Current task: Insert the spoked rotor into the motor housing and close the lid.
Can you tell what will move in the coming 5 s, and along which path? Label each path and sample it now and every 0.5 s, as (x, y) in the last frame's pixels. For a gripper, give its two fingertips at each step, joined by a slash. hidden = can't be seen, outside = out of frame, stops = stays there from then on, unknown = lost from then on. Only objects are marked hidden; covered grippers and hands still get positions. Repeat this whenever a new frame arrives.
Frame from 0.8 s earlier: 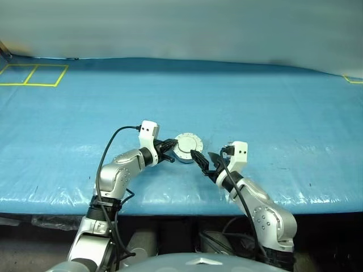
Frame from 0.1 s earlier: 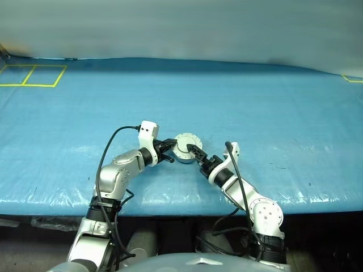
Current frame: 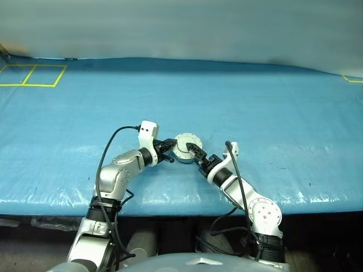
round silver motor housing with lid: (187, 148) (184, 148) (181, 148) (177, 138) (171, 131) (165, 136) (166, 138) (166, 126) (161, 110) (154, 110) (152, 114)
left gripper: (177, 140)/(173, 144) (174, 140)/(170, 144) (167, 143)/(164, 148) (162, 139)/(162, 149) (163, 135)/(163, 149) (164, 132)/(164, 149) (162, 130)/(161, 147) (164, 116)/(162, 131) (160, 101)/(159, 114) (155, 104)/(151, 112) (155, 129)/(142, 129)
right gripper: (187, 143)/(189, 156) (190, 147)/(191, 157) (189, 149)/(190, 157) (186, 139)/(188, 148) (181, 133)/(183, 142) (175, 137)/(177, 147) (172, 146)/(179, 151) (172, 158)/(190, 150) (176, 163)/(198, 151) (177, 166)/(198, 155) (180, 165)/(201, 156)

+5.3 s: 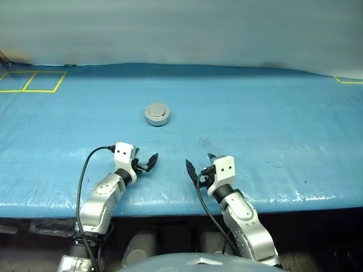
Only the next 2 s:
left gripper: (158, 153)/(139, 148) (158, 158)/(137, 149) stops

